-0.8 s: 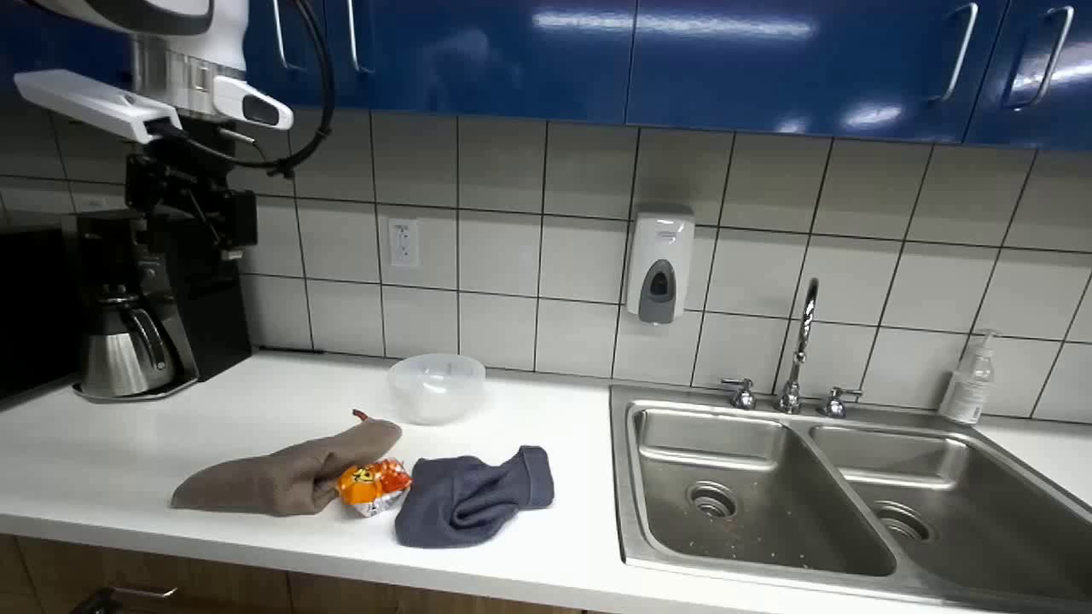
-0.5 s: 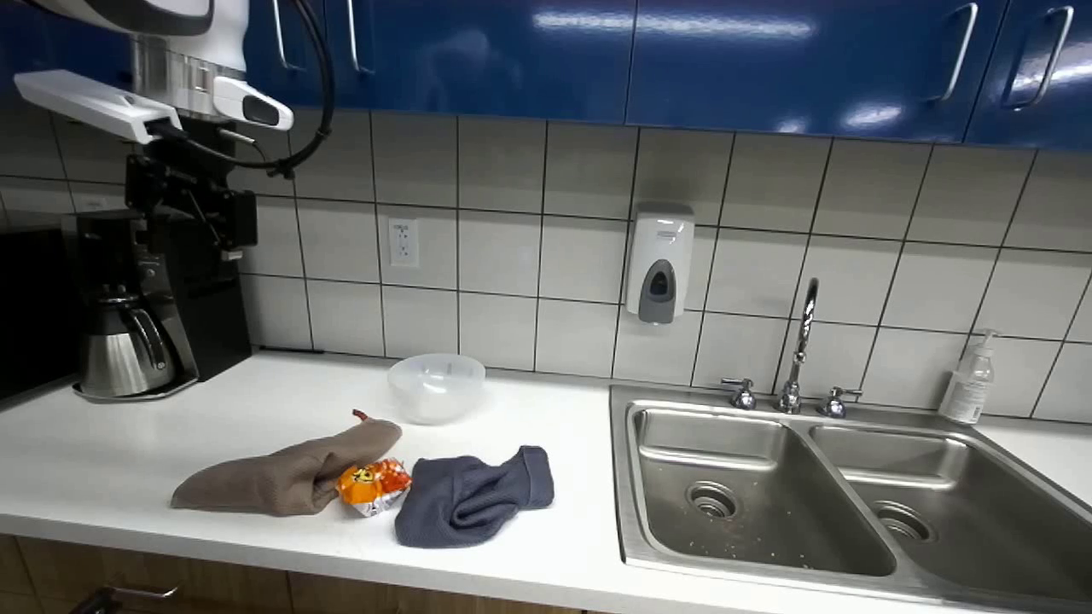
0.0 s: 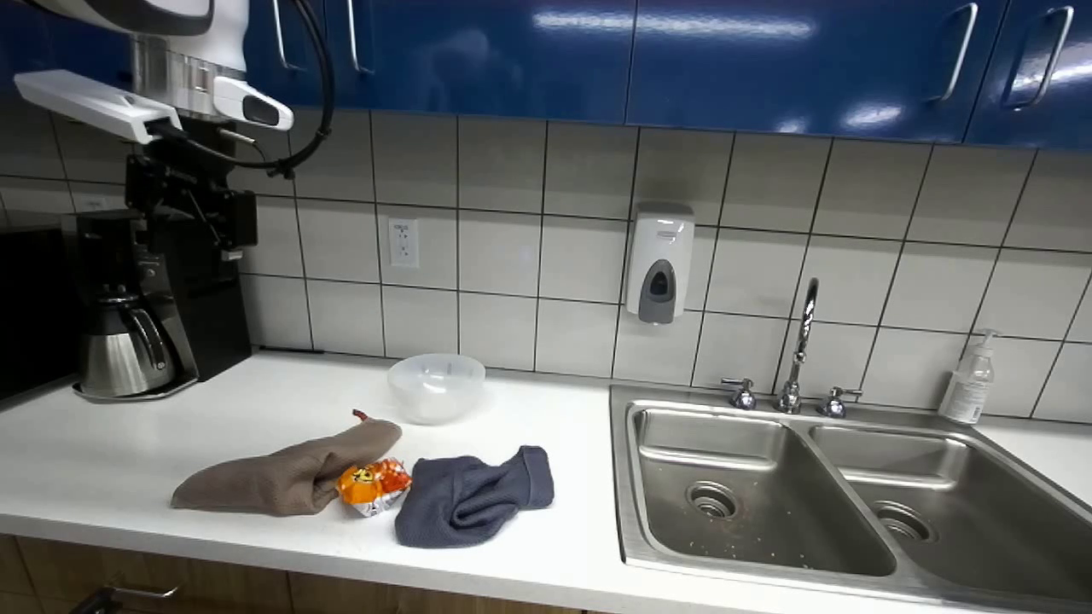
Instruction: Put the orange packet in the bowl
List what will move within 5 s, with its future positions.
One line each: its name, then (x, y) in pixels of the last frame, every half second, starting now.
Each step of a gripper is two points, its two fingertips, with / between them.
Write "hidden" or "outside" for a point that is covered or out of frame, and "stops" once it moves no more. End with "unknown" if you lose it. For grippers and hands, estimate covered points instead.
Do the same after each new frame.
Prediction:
orange snack packet: (374, 488) (374, 488) (374, 488) (374, 488) (374, 488) (374, 488) (374, 488) (374, 488) (374, 488) (380, 488) (392, 465)
gripper: (226, 277)/(164, 254) (249, 287)/(186, 265) (356, 347)/(290, 329) (387, 389)/(326, 376) (400, 407)/(345, 398) (408, 427)/(352, 424) (408, 443)/(350, 442) (405, 464)/(349, 461) (402, 469)/(356, 466) (386, 475)/(371, 474) (377, 476)/(377, 476)

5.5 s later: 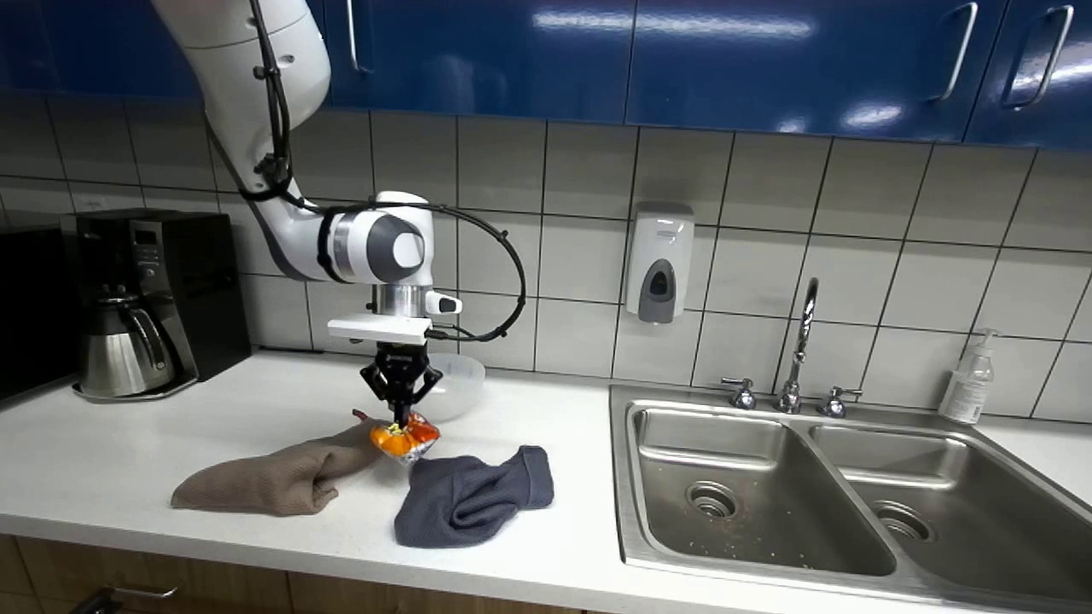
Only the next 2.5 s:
orange snack packet: (404, 440) (409, 414) (415, 388) (420, 374) (427, 384) (434, 394)
gripper: (402, 428)/(402, 428) (408, 377)/(408, 377) (411, 357)/(411, 357) (419, 364)/(418, 364) (432, 356)/(431, 356) (441, 361)/(417, 359)

